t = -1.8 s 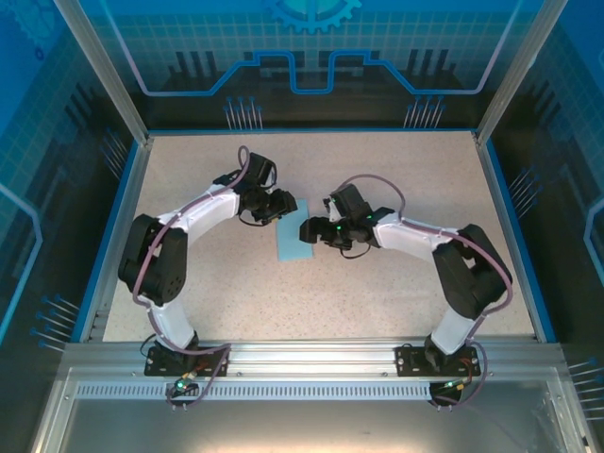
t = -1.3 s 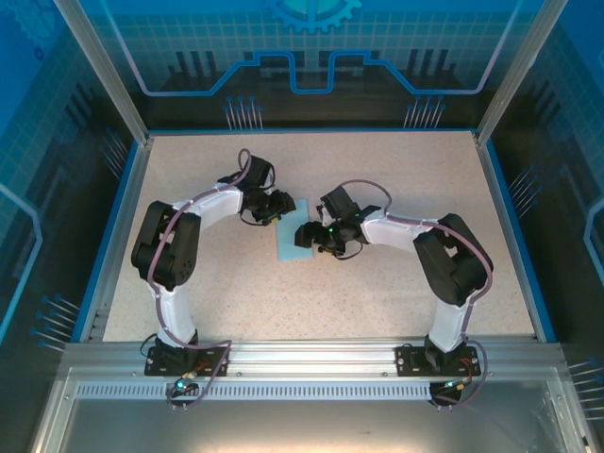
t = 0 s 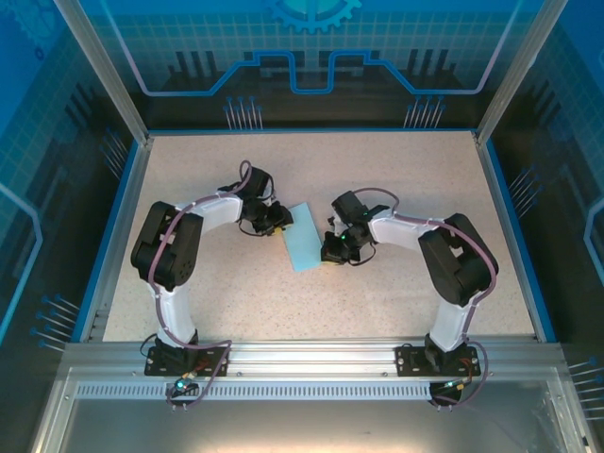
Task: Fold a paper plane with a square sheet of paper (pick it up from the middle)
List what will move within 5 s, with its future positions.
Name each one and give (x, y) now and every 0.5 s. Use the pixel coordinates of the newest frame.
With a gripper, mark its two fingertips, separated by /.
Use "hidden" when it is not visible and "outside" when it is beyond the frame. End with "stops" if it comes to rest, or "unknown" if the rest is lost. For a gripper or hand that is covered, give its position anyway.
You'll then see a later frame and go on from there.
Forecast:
robot's right gripper: (323, 262)/(323, 262) (318, 255)/(322, 257) (313, 255)/(315, 256) (296, 244)/(297, 244) (295, 246)/(297, 246) stops

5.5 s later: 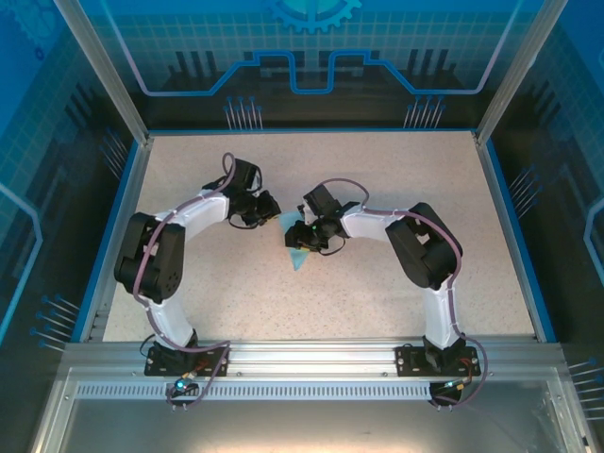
robot's left gripper: (275, 217)/(278, 215) (273, 236)/(277, 234) (290, 243)/(291, 243) stops
robot's right gripper: (288, 246)/(297, 248) (294, 248)/(296, 248) (295, 248)/(296, 248) (296, 248)/(296, 248) (296, 248)/(296, 248) (296, 247)/(296, 248) (296, 251)/(296, 251) (297, 262)/(297, 262) (296, 263)/(296, 263) (291, 268)/(292, 268) (290, 269)/(290, 269)

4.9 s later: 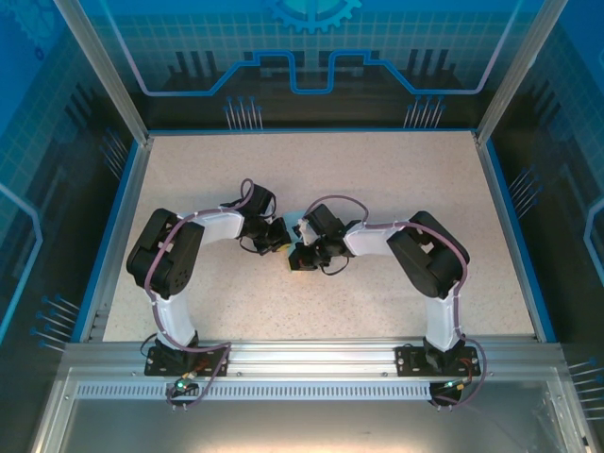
robot's left gripper: (288, 246)/(288, 246) (288, 246)/(288, 246) (288, 246)/(288, 245) (285, 240)/(290, 236) (292, 262)/(294, 262) stops
robot's right gripper: (290, 269)/(290, 269) (293, 263)/(293, 263) (298, 256)/(298, 256) (300, 256)/(300, 256) (300, 255)/(300, 255) (300, 254)/(301, 254) (303, 247)/(303, 247) (320, 231)/(321, 231) (297, 244)/(297, 244) (301, 251)/(301, 251) (331, 227)/(332, 228)

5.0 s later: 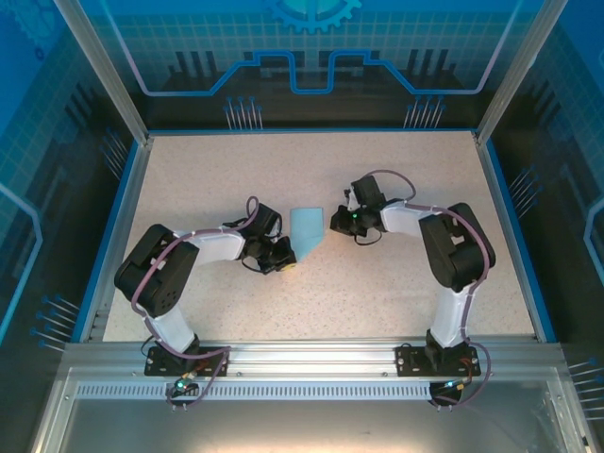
robot's left gripper: (293, 264)/(293, 264) (290, 242)/(299, 238) (287, 245)/(292, 243) (284, 248)/(288, 246) (283, 248)/(288, 246) (285, 239)/(290, 236) (288, 239)/(296, 236) (289, 243)/(291, 243) (288, 242)/(289, 242) (288, 242)/(289, 242) (283, 243)/(291, 239)
robot's right gripper: (332, 227)/(333, 227) (327, 230)/(340, 236) (313, 240)/(325, 246) (308, 236)/(319, 241) (311, 235)/(324, 242) (312, 235)/(325, 242) (311, 235)/(324, 242) (310, 235)/(323, 242) (308, 233)/(320, 239) (302, 239)/(311, 244) (305, 242)/(305, 242)

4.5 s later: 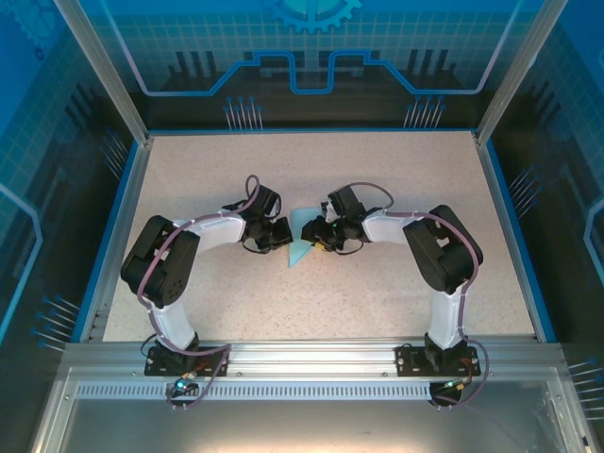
light blue folded paper: (306, 233) (312, 228) (318, 224) (320, 227) (322, 230) (323, 234) (324, 238) (324, 242) stops
robot's left gripper: (288, 242)/(289, 242) (283, 243)/(291, 240) (281, 247)/(299, 241) (298, 250)/(315, 253) (309, 251)/(321, 260) (307, 246)/(315, 253) (310, 249)/(312, 250) (311, 258)/(311, 258) stops
robot's right gripper: (302, 239)/(311, 244) (305, 242)/(305, 242) (318, 236)/(318, 236) (320, 240)/(320, 240) (317, 241)/(317, 241) (316, 241)/(316, 241) (315, 239)/(318, 242) (329, 226)/(340, 235) (331, 238)/(340, 243) (327, 240)/(335, 244) (325, 243)/(333, 247)

